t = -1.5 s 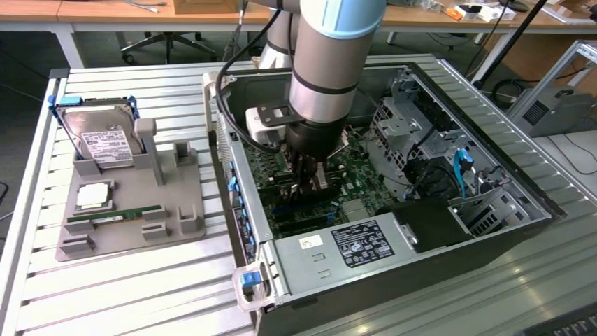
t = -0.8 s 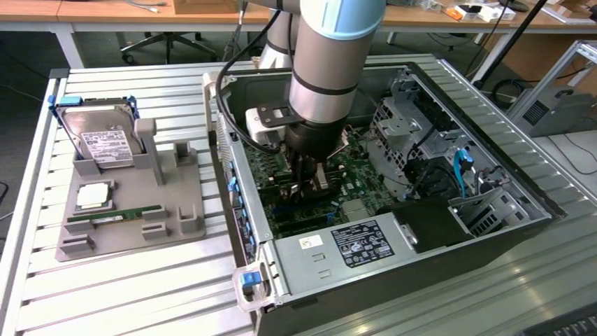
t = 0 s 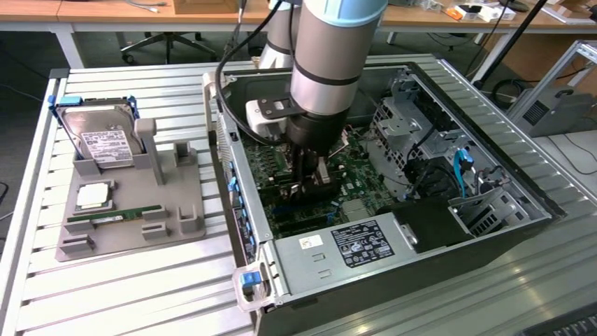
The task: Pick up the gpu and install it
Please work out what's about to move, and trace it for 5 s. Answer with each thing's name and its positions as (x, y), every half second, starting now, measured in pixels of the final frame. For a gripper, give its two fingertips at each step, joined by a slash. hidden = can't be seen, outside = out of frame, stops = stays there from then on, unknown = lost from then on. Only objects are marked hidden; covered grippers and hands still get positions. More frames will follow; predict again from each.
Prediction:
gripper: (316, 174)/(322, 188) (317, 169)/(323, 183) (316, 167)/(321, 179) (320, 172)/(321, 173) (327, 172)/(327, 172) (337, 170)/(337, 171) (337, 170)/(337, 171) (337, 170)/(337, 171) (329, 172)/(329, 172) (320, 173)/(320, 173) (311, 175)/(312, 175)

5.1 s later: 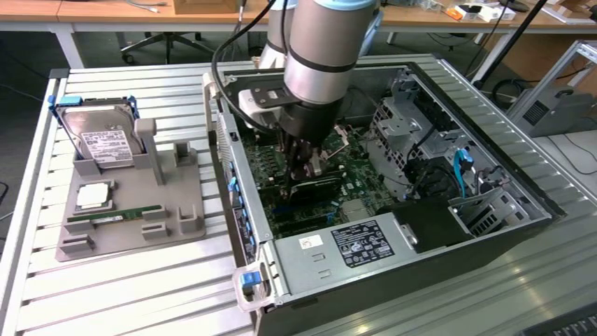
gripper: (311, 175)/(311, 175) (310, 176)/(310, 176) (308, 177)/(309, 177) (308, 177)/(308, 177) (308, 177)/(308, 178) (308, 178)/(308, 178) (308, 177)/(308, 177) (309, 173)/(310, 174) (317, 172)/(317, 172) (327, 171)/(327, 171) (334, 169)/(334, 170)

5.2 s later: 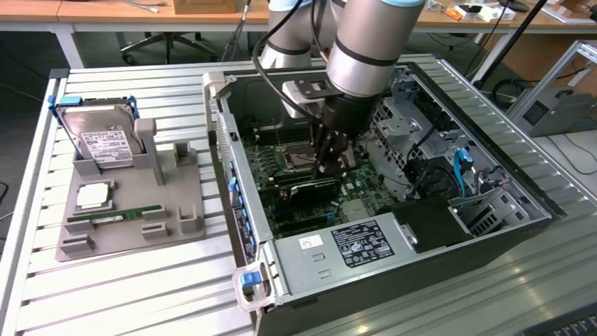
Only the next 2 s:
gripper: (336, 169)/(336, 169) (341, 168)/(342, 168) (345, 168)/(345, 168) stops

